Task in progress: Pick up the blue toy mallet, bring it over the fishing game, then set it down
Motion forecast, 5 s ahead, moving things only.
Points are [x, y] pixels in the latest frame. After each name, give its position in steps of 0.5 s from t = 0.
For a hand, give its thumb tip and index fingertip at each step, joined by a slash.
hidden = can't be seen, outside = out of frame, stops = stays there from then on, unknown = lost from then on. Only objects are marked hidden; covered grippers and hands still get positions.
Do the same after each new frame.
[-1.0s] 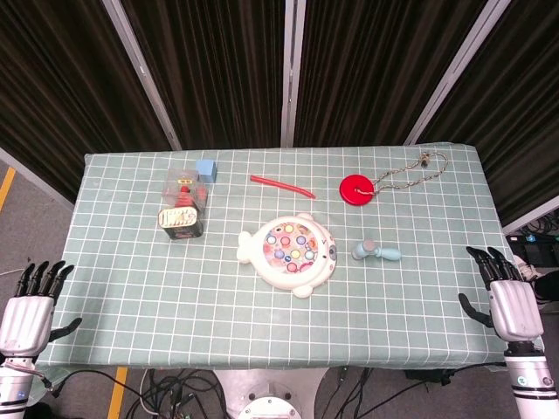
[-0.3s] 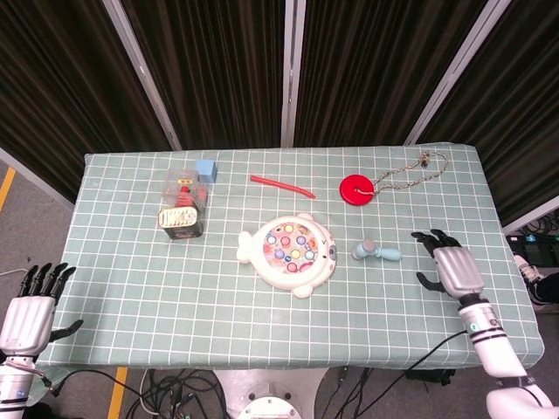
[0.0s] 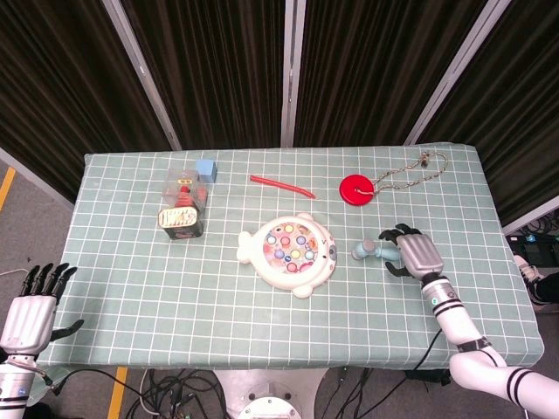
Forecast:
blue toy mallet: [374, 251] [374, 251] [374, 251] [375, 251] [377, 249] [367, 244] [326, 242] [299, 246] [307, 242] [314, 247] [349, 240]
right robot hand: [386, 263]/[379, 237] [372, 258]/[366, 238] [369, 256]/[365, 241] [372, 255]/[369, 241] [373, 253]/[371, 239] [364, 249]/[360, 233] [324, 247]/[317, 231] [300, 250]/[290, 235] [306, 247]/[296, 231] [313, 252]/[304, 235] [348, 244]/[341, 229]

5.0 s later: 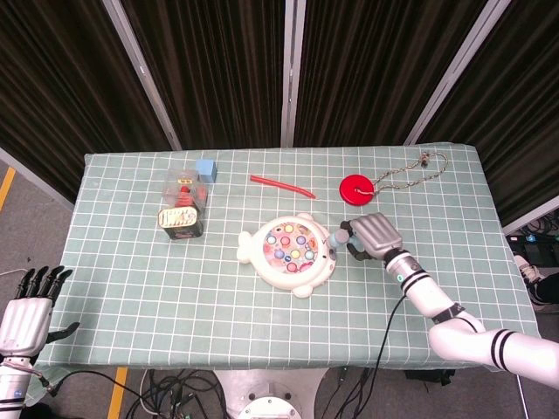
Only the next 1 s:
blue toy mallet: [349, 240] [388, 250] [391, 253]
right robot hand: [348, 244]/[341, 229] [385, 255]/[383, 239] [401, 257]/[392, 221]

